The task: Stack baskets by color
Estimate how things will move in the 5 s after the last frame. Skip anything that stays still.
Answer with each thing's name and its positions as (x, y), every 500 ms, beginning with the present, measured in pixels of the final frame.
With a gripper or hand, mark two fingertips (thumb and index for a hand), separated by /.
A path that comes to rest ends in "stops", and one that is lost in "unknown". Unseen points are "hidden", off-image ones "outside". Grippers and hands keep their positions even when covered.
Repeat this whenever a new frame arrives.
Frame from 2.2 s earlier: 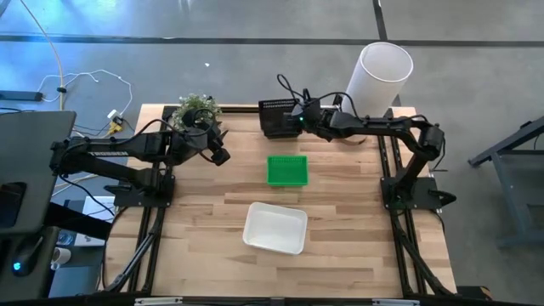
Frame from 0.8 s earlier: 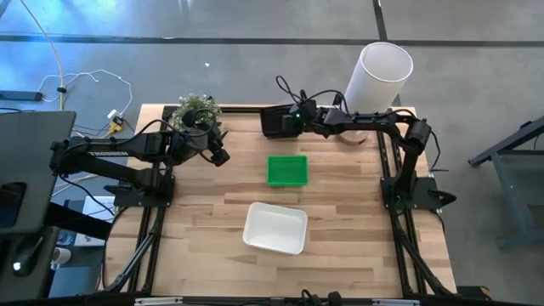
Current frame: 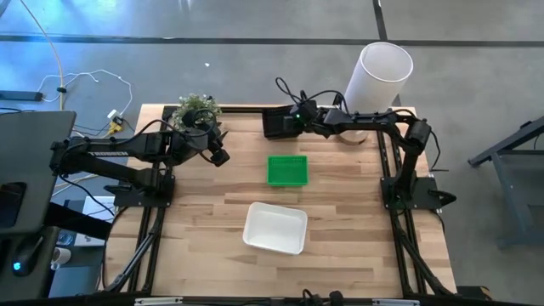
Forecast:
robot's left gripper: (221, 124)/(226, 131) (221, 124)/(226, 131) (221, 125)/(226, 132) (221, 125)/(226, 132) (221, 125)/(226, 132) (221, 125)/(226, 132) (220, 124)/(225, 131) (220, 124)/(225, 131) (220, 124)/(225, 131) (223, 146)/(225, 154) (219, 153)/(221, 160)
robot's right gripper: (299, 121)/(299, 121) (297, 123)/(297, 123) (297, 123)/(297, 123) (296, 123)/(296, 123) (296, 123)/(296, 123) (292, 121)/(298, 120) (297, 116)/(302, 115) (301, 121)/(305, 120) (305, 119)/(310, 118) (294, 118)/(298, 115) (291, 122)/(295, 118)

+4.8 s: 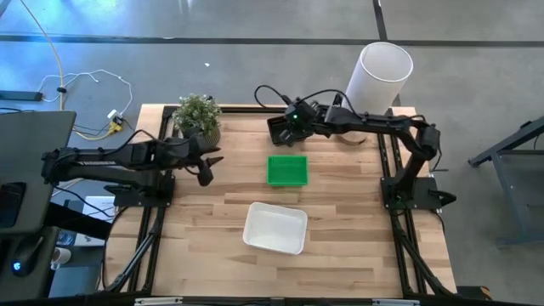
robot's left gripper: (221, 150)/(224, 157) (219, 158)/(221, 165) stops
robot's right gripper: (290, 124)/(293, 121) (303, 123)/(306, 119) (325, 137)/(327, 132) (341, 146)/(343, 141) (342, 153)/(343, 149) stops

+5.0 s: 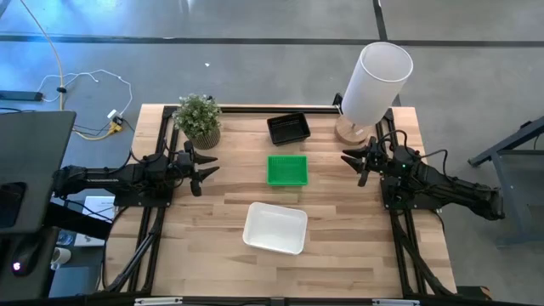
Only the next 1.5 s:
human hand: outside (0, 286)/(8, 272) (2, 273)/(16, 255) (4, 263)/(22, 242)

